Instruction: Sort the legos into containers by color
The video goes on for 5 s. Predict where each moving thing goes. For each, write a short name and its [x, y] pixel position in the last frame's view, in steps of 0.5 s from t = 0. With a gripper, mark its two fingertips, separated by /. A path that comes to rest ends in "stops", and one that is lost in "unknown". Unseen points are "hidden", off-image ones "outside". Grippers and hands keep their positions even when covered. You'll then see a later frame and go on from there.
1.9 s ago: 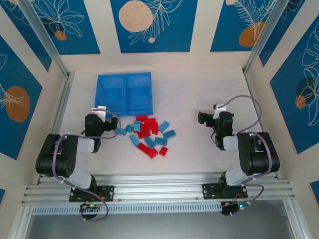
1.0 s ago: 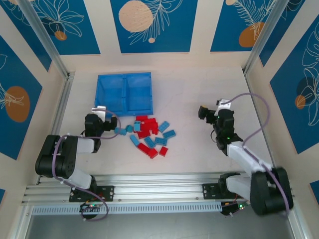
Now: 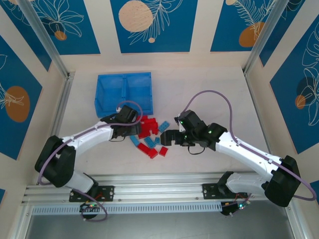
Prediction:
robot's left gripper: [123, 130]/[137, 129] [132, 126]/[142, 126] [132, 126]/[144, 125] [136, 123]/[143, 123] [133, 115]/[139, 114] [105, 88]/[111, 87] [109, 96]/[116, 94] [104, 89]/[114, 86] [123, 121]/[139, 133] [122, 128]/[135, 144] [119, 129]/[132, 145]
robot's right gripper: [163, 140]/[179, 140] [164, 141]/[181, 141] [165, 141]/[182, 141] [166, 141]/[183, 141] [166, 139]/[183, 140] [169, 136]/[185, 137] [173, 136]/[189, 138] [168, 135]/[186, 136] [162, 146]/[177, 149] [161, 148]/[171, 151] [164, 147]/[168, 148]

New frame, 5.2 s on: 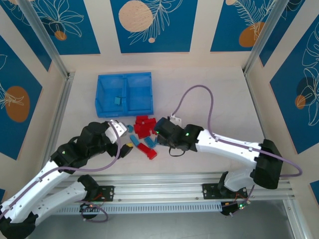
blue narrow brick: [135, 140] [135, 140] [135, 140] [135, 140] [134, 141] [134, 142] [133, 144] hidden hidden [108, 112] [108, 112]
robot's left gripper: [117, 128]/[131, 143] [88, 120]/[109, 128] [84, 119]/[106, 126] [83, 120]/[106, 125] [106, 135]/[122, 126] [124, 144]/[136, 137] [128, 144]/[134, 140] [120, 123]/[124, 121] [106, 87]/[110, 85] [109, 93]/[116, 90] [111, 102]/[119, 102]
robot's right gripper: [162, 136]/[167, 137] [136, 90]/[141, 89] [135, 98]/[141, 96] [133, 89]/[141, 87] [161, 124]/[175, 117] [168, 136]/[182, 131] [168, 136]/[183, 132] [166, 136]/[180, 134] [166, 136]/[180, 134] [170, 136]/[184, 135] [152, 147]/[166, 141]

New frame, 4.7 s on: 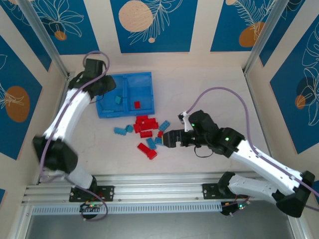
red long brick: [144, 148] [144, 149] [144, 149] [145, 149] [137, 120] hidden [140, 95] stops
robot's left gripper: [106, 88]/[113, 85] [105, 125]/[114, 128] [105, 136]/[118, 141] [109, 137]/[122, 144] [112, 136]/[125, 146] [110, 135]/[124, 146] [108, 135]/[123, 145] [97, 135]/[115, 131] [107, 139]/[120, 127] [114, 138]/[121, 129] [114, 135]/[116, 132]
robot's right gripper: [164, 139]/[179, 136] [140, 148]/[150, 141] [139, 150]/[145, 143] [140, 150]/[145, 145] [138, 132]/[142, 129] [130, 95]/[135, 93] [132, 95]/[139, 91] [141, 95]/[152, 89] [158, 149]/[167, 134] [158, 154]/[168, 141] [157, 152]/[169, 140]

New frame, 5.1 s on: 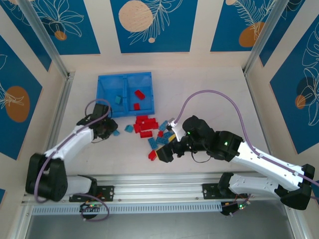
blue stepped brick: [114, 131] hidden [107, 102] stops
red rounded brick: [153, 155] [153, 155] [153, 155] [153, 155] [153, 155] [153, 155] hidden hidden hidden [134, 97] [133, 96]
robot's left gripper: [111, 130]/[114, 128] [104, 82]/[107, 80] [105, 92]/[111, 90] [116, 94]/[123, 93] [123, 134]/[130, 140] [116, 135]/[126, 142] [110, 132]/[126, 143] [107, 131]/[124, 142] [102, 130]/[120, 140] [101, 130]/[119, 140] [101, 133]/[120, 132]
robot's right gripper: [157, 152]/[169, 140] [157, 147]/[171, 137] [165, 148]/[179, 138] [163, 136]/[180, 131] [155, 142]/[167, 137] [146, 157]/[156, 151] [148, 158]/[156, 153] [142, 144]/[148, 140] [133, 90]/[140, 88] [132, 96]/[139, 92] [141, 95]/[152, 90]

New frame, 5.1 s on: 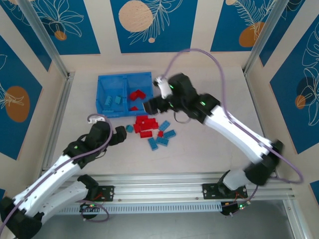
blue rounded brick: [129, 128] [129, 129] [129, 130] [128, 132] hidden hidden [116, 110] hidden [116, 110] stops
robot's left gripper: [104, 135]/[122, 130] [120, 139]/[132, 128] [123, 134]/[129, 125] [125, 133]/[128, 129] [103, 95]/[107, 91] [106, 92]/[112, 88] [104, 92]/[113, 87] [116, 122]/[126, 129] [114, 137]/[128, 147] [114, 138]/[128, 148] [111, 137]/[126, 147]
robot's right gripper: [145, 104]/[158, 97] [166, 150]/[176, 140] [165, 149]/[176, 140] [165, 147]/[177, 139] [165, 145]/[177, 138] [171, 147]/[183, 140] [165, 144]/[180, 138] [146, 132]/[163, 128] [138, 135]/[154, 132] [139, 134]/[149, 131] [138, 120]/[149, 118]

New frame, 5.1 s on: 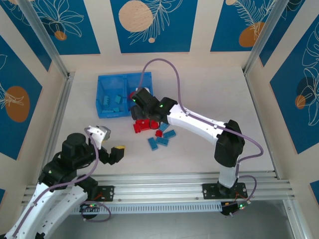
blue long brick: [153, 144] [153, 144] [153, 144] [153, 144] hidden hidden hidden hidden hidden hidden [110, 107]
robot's left gripper: [110, 136]/[125, 147] [109, 135]/[124, 146] [109, 135]/[124, 145] [111, 135]/[127, 134] [142, 144]/[159, 143] [147, 145]/[158, 145] [149, 145]/[154, 145] [118, 112]/[124, 111] [109, 98]/[115, 96] [106, 95]/[115, 91] [135, 130]/[143, 142]
robot's right gripper: [136, 112]/[147, 109] [135, 93]/[145, 91] [131, 93]/[144, 89] [150, 108]/[165, 101] [172, 141]/[186, 136] [173, 139]/[188, 134] [174, 139]/[188, 135] [174, 137]/[188, 133] [177, 137]/[191, 134] [180, 137]/[194, 134] [165, 140]/[181, 136]

